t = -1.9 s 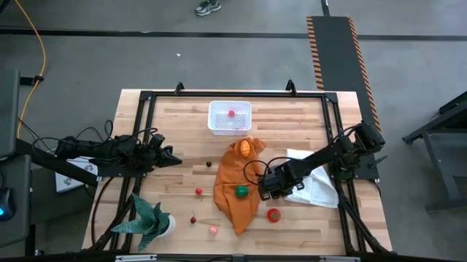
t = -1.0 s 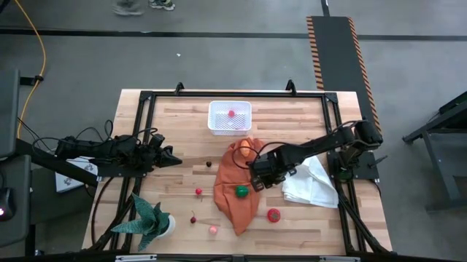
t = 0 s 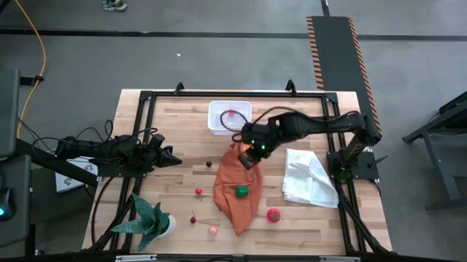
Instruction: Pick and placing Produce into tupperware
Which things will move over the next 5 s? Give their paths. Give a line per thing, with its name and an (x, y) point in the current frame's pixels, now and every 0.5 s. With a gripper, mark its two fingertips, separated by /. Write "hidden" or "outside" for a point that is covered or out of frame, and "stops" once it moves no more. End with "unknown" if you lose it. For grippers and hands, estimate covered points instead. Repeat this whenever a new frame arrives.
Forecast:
robot's left gripper: (182, 163)/(182, 163) (182, 162)/(182, 162) (182, 161)/(182, 161) (184, 157)/(184, 157) (184, 154)/(184, 154) stops
robot's right gripper: (249, 160)/(252, 157) (242, 135)/(244, 132) (243, 110)/(245, 108) (249, 99)/(250, 96) (253, 90)/(254, 86) (245, 96)/(245, 93) (239, 103)/(239, 100) (237, 108)/(238, 105) (235, 117)/(235, 114) (234, 119)/(235, 116) (235, 123)/(235, 120)

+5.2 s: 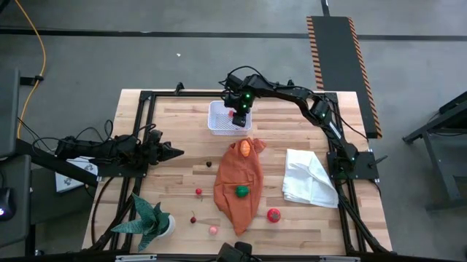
robot's right gripper: (235, 123)/(235, 120) (234, 124)/(235, 119) (230, 116)/(231, 111) (236, 113)/(238, 109) (241, 103)/(242, 98) (261, 91)/(263, 84) (285, 89)/(288, 82) (292, 112)/(295, 107) (292, 137)/(296, 135) (288, 158)/(293, 157) (276, 167)/(281, 164)

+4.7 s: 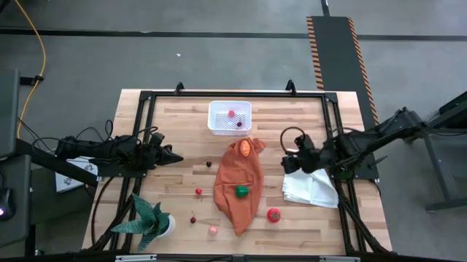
robot's right gripper: (281, 164)/(286, 162) (276, 171)/(282, 167) (275, 191)/(280, 188) (273, 202)/(279, 199) (274, 212)/(280, 208) (280, 225)/(286, 222) (278, 228)/(285, 225) (280, 236)/(286, 231) (278, 230)/(285, 225) (274, 225)/(280, 219) (274, 224)/(282, 214)

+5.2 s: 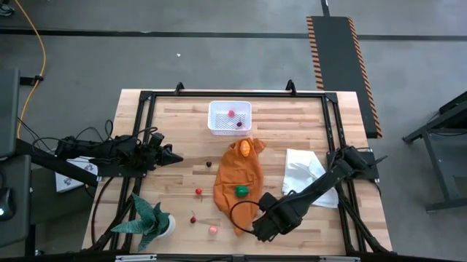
robot's right gripper: (275, 223)/(284, 211) (271, 228)/(281, 217) (267, 221)/(277, 211) (268, 221)/(278, 211) (268, 221)/(280, 209) (266, 219)/(278, 207) (266, 218)/(278, 206) (265, 220)/(277, 208) stops

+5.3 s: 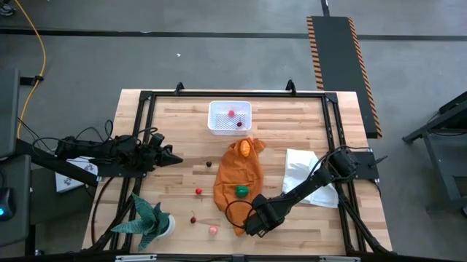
red tomato: hidden hidden hidden hidden hidden hidden hidden (257, 123) (262, 109) (268, 92) (274, 74)
robot's right gripper: (268, 222)/(277, 212) (269, 222)/(277, 213) (268, 221)/(276, 212) (254, 212)/(262, 201) (247, 196)/(255, 184) (245, 175)/(252, 163) (245, 155)/(251, 143) (253, 135)/(257, 122) (265, 112)/(268, 99) (272, 98)/(276, 86) (270, 82)/(276, 71)

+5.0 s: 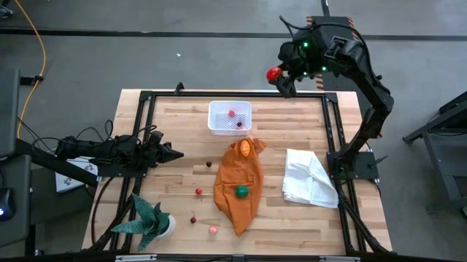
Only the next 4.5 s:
red tomato: (274, 74) (267, 71) (251, 79) (238, 91) (230, 107) (229, 114) (227, 116) (228, 118) stops
robot's right gripper: (270, 82)/(276, 71) (265, 77)/(269, 66) (246, 84)/(249, 75) (234, 99)/(236, 91) (228, 113)/(230, 105) (228, 120)/(230, 112) (223, 123)/(225, 115) (225, 122)/(227, 114) stops

